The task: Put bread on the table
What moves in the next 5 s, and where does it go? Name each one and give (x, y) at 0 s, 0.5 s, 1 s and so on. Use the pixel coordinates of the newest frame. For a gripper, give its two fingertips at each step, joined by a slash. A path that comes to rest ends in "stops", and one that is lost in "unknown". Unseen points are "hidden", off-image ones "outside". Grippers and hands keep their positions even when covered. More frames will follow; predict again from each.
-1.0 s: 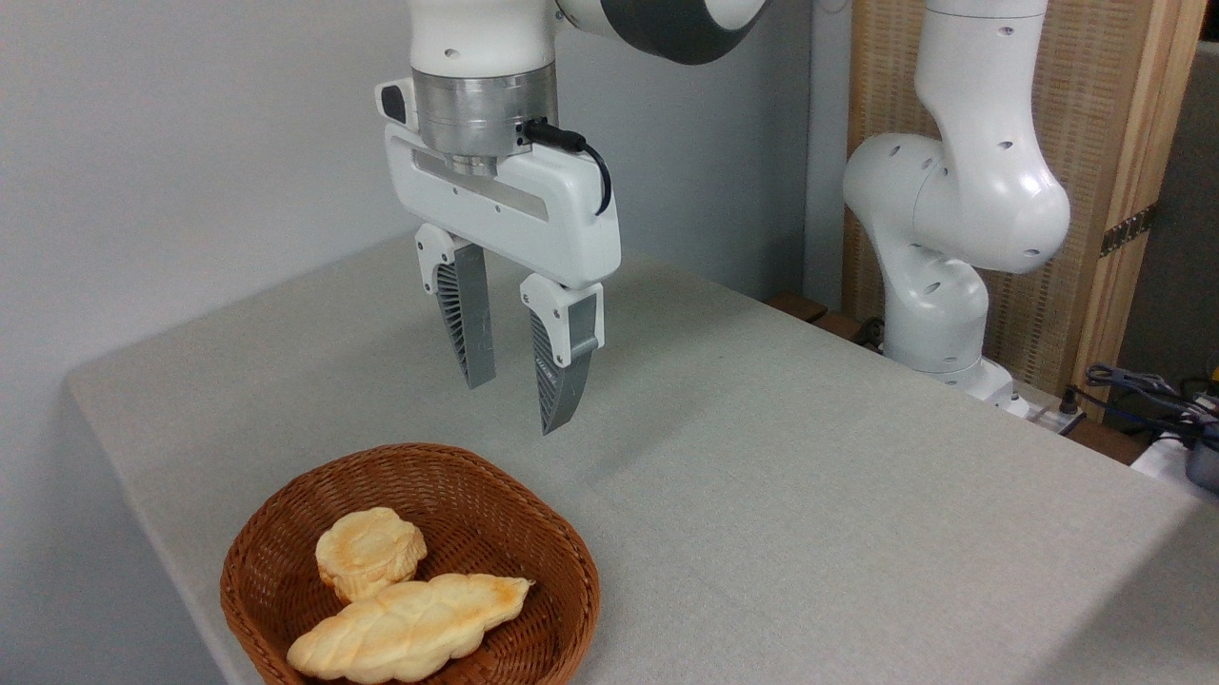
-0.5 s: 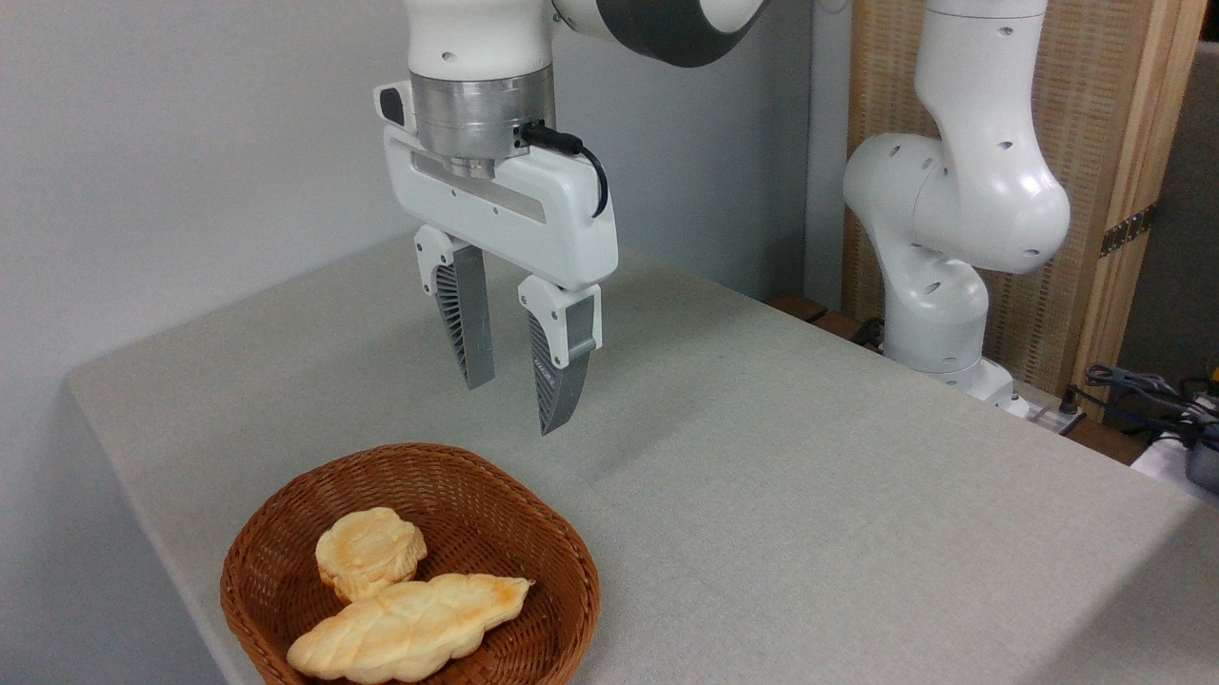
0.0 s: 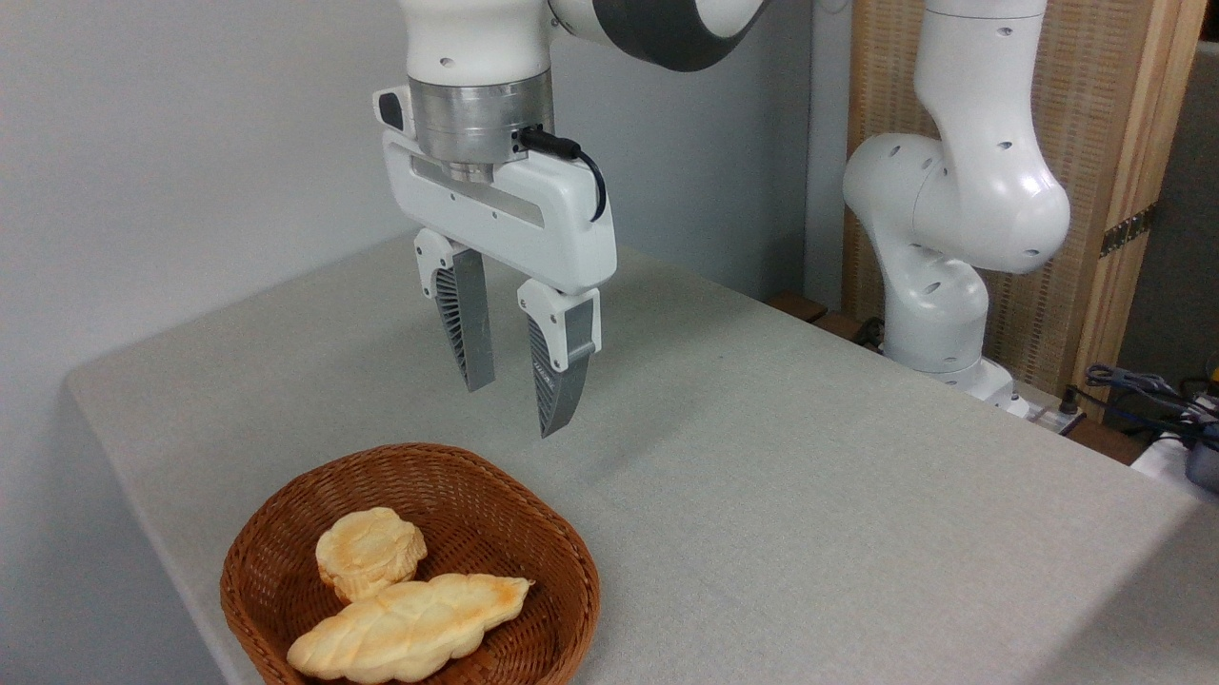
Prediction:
round bread roll: (369, 554) (369, 554) (369, 554) (369, 554) (369, 554) (369, 553) (365, 549) (361, 548) (427, 498) (511, 435) (562, 398)
robot gripper: (478, 386)/(551, 434) (478, 388)/(551, 434) (479, 389)/(551, 434) (478, 391)/(549, 437) (446, 409)/(509, 458) (370, 480)/(424, 533) (354, 518)/(401, 569) (353, 528)/(386, 566) (419, 479)/(449, 510) (500, 418)/(531, 443) (549, 381)/(581, 403)

